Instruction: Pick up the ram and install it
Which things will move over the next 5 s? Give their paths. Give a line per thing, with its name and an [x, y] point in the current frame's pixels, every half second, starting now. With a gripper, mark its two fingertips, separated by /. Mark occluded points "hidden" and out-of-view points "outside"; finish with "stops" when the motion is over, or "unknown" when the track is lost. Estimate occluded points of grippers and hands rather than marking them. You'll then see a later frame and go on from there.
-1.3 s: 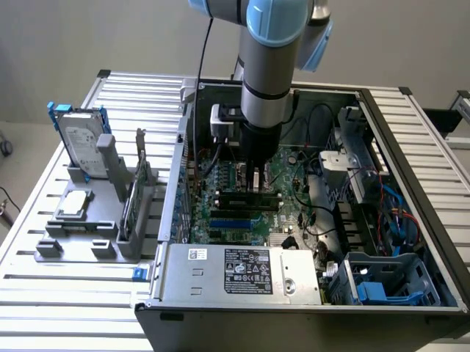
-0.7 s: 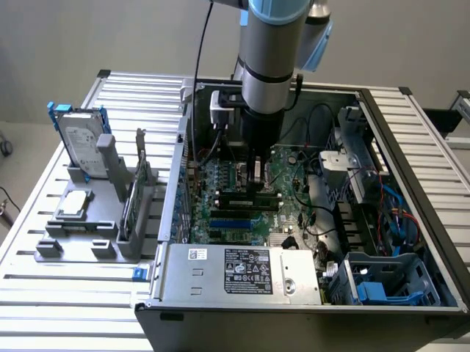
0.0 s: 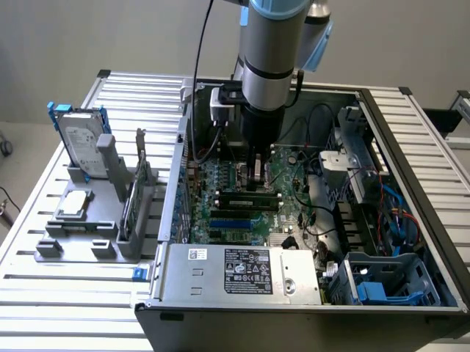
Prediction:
robot gripper: [251, 191]/[251, 186] [251, 190]/[251, 186] [251, 190]/[251, 187] [251, 191]/[251, 188] [251, 193]/[251, 190] stops

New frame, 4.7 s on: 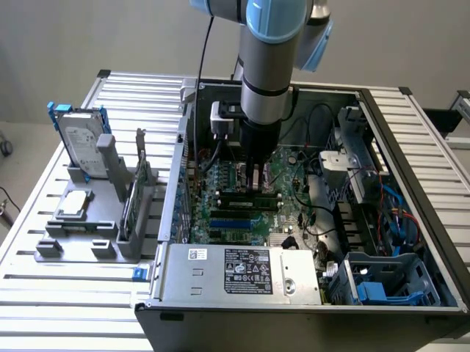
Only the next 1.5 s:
robot gripper: [250, 199]/[250, 196] [250, 194]/[250, 191] [251, 188]/[251, 185] [252, 183]/[252, 180]

